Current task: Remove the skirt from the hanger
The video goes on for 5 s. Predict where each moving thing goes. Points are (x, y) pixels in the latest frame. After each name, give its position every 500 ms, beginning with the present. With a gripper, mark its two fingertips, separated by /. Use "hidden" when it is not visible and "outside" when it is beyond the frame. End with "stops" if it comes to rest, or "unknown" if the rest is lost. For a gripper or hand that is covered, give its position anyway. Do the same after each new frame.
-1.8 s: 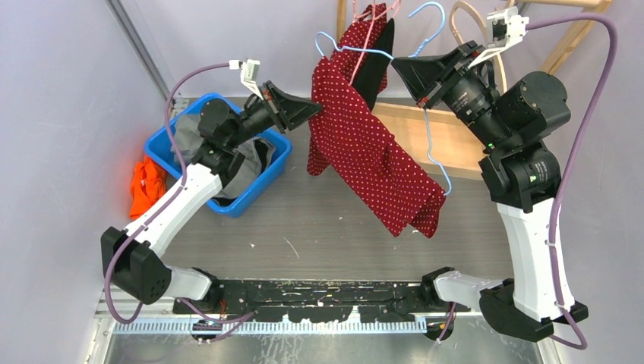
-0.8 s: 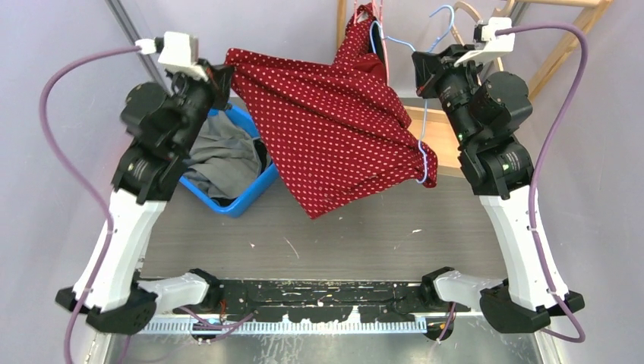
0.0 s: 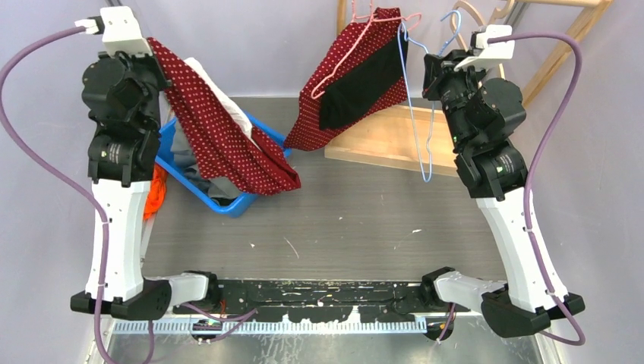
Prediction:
red polka-dot skirt: (221, 131) (197, 146) (213, 166) stops
blue wire hanger: (424, 86) (427, 86) (426, 86) (428, 77) (430, 65) (433, 58) (437, 52) (443, 50) (444, 55) (443, 58) (450, 58)
robot's left gripper: (145, 50)/(146, 50) (150, 47)/(151, 47) (209, 124)/(210, 124) (243, 145)/(253, 143) (221, 126)/(237, 122) (211, 131)/(232, 127) (214, 135)/(234, 131) (215, 139)/(236, 135) (210, 141)/(241, 136) stops
robot's right gripper: (429, 55)/(430, 55) (431, 53)/(432, 53) (429, 55)/(429, 55) (434, 46)/(435, 46) (438, 19)/(439, 19) outside outside (457, 19)/(458, 19) (465, 25)/(483, 29) (462, 22)/(482, 26) (389, 24)/(407, 25)

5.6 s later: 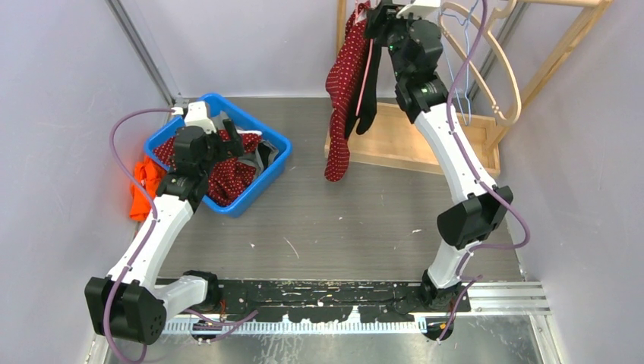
blue wire hanger: (459, 58) (457, 58) (455, 58) (458, 58) (466, 52) (455, 41) (443, 34) (443, 38) (439, 42) (426, 41) (423, 40)
black skirt: (364, 82) (365, 84) (367, 83) (373, 92) (391, 126) (406, 141) (402, 150) (438, 163) (419, 179) (396, 180) (391, 179)
pink wire hanger: (368, 56) (371, 56) (375, 56) (386, 61) (414, 83) (436, 90) (419, 90) (470, 109) (444, 116) (410, 112) (401, 107)
red polka-dot skirt with white lining: (345, 90) (345, 90) (347, 90) (350, 94) (353, 123) (359, 172) (350, 126) (357, 136) (348, 144) (344, 142) (341, 142)
pink wire hanger: (354, 44) (354, 44) (354, 44) (354, 48) (354, 70) (357, 105) (350, 87) (354, 94) (350, 96) stops
wooden clothes rack: (443, 85) (443, 85) (443, 85) (442, 86) (430, 91) (399, 101) (394, 101) stops
robot's left gripper: (209, 142)/(240, 137) (208, 142)/(239, 137) (208, 142)/(239, 138) (207, 141)/(238, 137) (223, 140)/(253, 138) (264, 129)/(293, 135) (258, 129)/(287, 135) (260, 129)/(289, 136) (269, 130)/(295, 138) (280, 120)/(290, 139) (326, 138)/(332, 158)
robot's right gripper: (367, 10)/(391, 12) (364, 16)/(386, 18) (382, 12)/(384, 12) (381, 9)/(382, 9) (408, 53)/(409, 53) (430, 53)/(432, 52) (402, 67)/(403, 67) (463, 73)/(464, 73) (449, 96)/(450, 95) (397, 83)/(398, 82) (394, 78)/(395, 76)

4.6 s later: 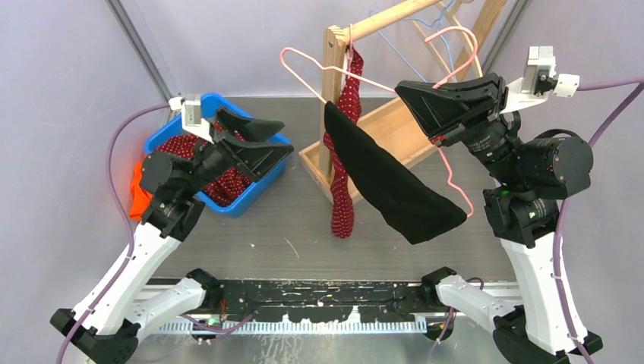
blue wire hanger: (423, 40) (423, 40) (423, 38) (424, 38) (427, 39) (432, 41) (434, 43) (433, 44) (434, 47) (431, 47) (427, 43)
black skirt: (392, 179) (390, 179) (390, 179) (352, 163) (316, 141) (283, 115) (226, 111) (187, 137) (236, 151) stops
pink wire hanger: (404, 111) (401, 107) (401, 109) (380, 95) (384, 95) (409, 106) (430, 115) (453, 115) (459, 115) (447, 107) (411, 79)
red polka-dot skirt with white lining: (344, 141) (340, 143) (345, 145) (340, 145) (343, 144) (353, 142) (357, 136) (352, 131) (356, 135) stops
robot's left gripper: (284, 124)/(292, 143) (331, 138)/(338, 159) (337, 140)/(338, 142) (308, 134)/(308, 135) (243, 111)/(243, 111) (220, 63)/(220, 63) (162, 64)/(163, 64) (192, 89)/(192, 89) (206, 125)/(206, 125) (197, 146)/(226, 136) (184, 139)/(215, 127)
robot's right gripper: (396, 82)/(397, 81) (395, 78)/(395, 77) (395, 78)/(396, 77) (384, 57)/(385, 57) (375, 62)/(376, 61) (413, 79)/(415, 78) (430, 81)/(431, 80) (451, 80)/(452, 79) (454, 83)/(456, 82) (454, 76)/(455, 76) (402, 46)/(403, 46)

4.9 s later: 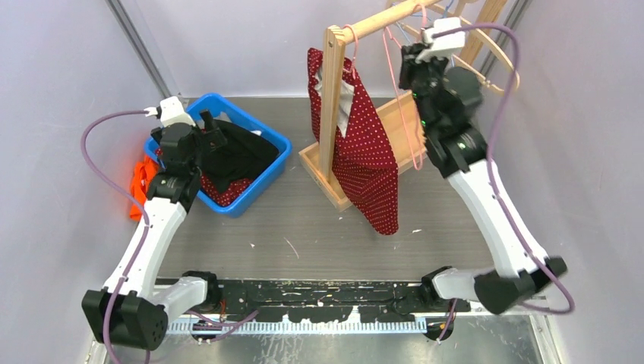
blue wire hanger: (428, 44) (425, 38) (428, 36) (436, 36) (420, 32) (422, 35) (429, 40) (431, 40) stops
pink wire hanger: (411, 80) (415, 68) (419, 58) stops
robot's left gripper: (185, 138)/(216, 126) (186, 147)/(217, 135) (187, 149)/(218, 137) stops
robot's right gripper: (406, 47)/(407, 47) (414, 25)/(416, 25) (418, 13)/(419, 13) (418, 31)/(419, 30) (409, 66)/(414, 65) (406, 80)/(436, 77) (423, 69)/(461, 64) (393, 74)/(422, 64) (358, 84)/(383, 66) (344, 74)/(367, 62) (347, 66)/(366, 55)

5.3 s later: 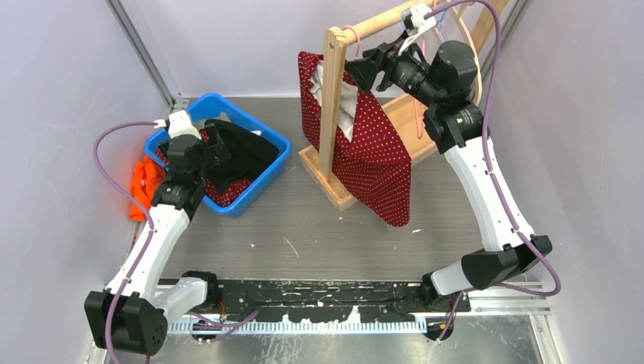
red polka-dot skirt with white lining: (358, 139) (356, 134) (356, 130) (365, 136) (371, 136) (377, 149) (396, 169) (411, 183) (402, 196) (366, 185) (364, 179)
pink wire hanger: (353, 92) (353, 91) (355, 88) (364, 88) (372, 87) (380, 101) (398, 125) (423, 153) (421, 170) (381, 137) (375, 134)
robot's left gripper: (189, 152)/(220, 141) (189, 153)/(220, 142) (189, 153)/(220, 142) (188, 153)/(219, 141) (188, 153)/(219, 141) (192, 153)/(222, 142) (235, 141)/(266, 141) (287, 124)/(316, 136) (282, 125)/(312, 137) (278, 134)/(305, 151) (299, 135)/(328, 150)
robot's right gripper: (344, 65)/(361, 54) (343, 65)/(352, 59) (347, 62)/(348, 62) (359, 59)/(360, 59) (367, 55)/(368, 55) (376, 79)/(377, 78) (384, 94)/(385, 93) (433, 124)/(434, 123) (445, 168)/(446, 167) (373, 107)/(374, 107) (351, 98)/(352, 97)

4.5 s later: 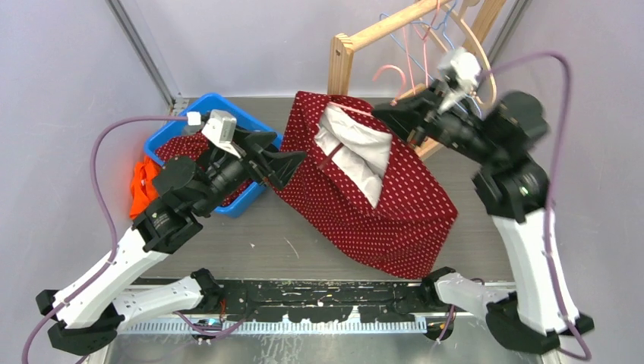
red polka-dot skirt with white lining: (366, 185) (364, 179) (362, 174) (360, 169) (352, 169) (343, 169) (306, 174) (252, 163) (217, 130) (207, 126) (214, 145)
pink wire hanger: (380, 137) (375, 134) (369, 131) (364, 129) (358, 114) (351, 100) (360, 87) (397, 86) (418, 92) (416, 94) (428, 103)
robot's left gripper: (278, 134)/(305, 151) (299, 134)/(328, 150) (290, 125)/(323, 139) (295, 115)/(305, 119) (257, 77)/(264, 78) (265, 92)/(270, 93) (256, 109)/(261, 110) (210, 69)/(216, 70) (156, 17)/(164, 17) (125, 39)/(133, 38) (208, 121)/(212, 120)
robot's right gripper: (375, 108)/(375, 107) (351, 98)/(352, 97) (356, 102)/(357, 101) (356, 103)/(356, 103) (355, 109)/(356, 108) (363, 105)/(364, 104) (365, 64)/(365, 63) (435, 78)/(436, 77) (422, 80)/(423, 80) (424, 84)/(426, 83) (433, 96)/(434, 95)

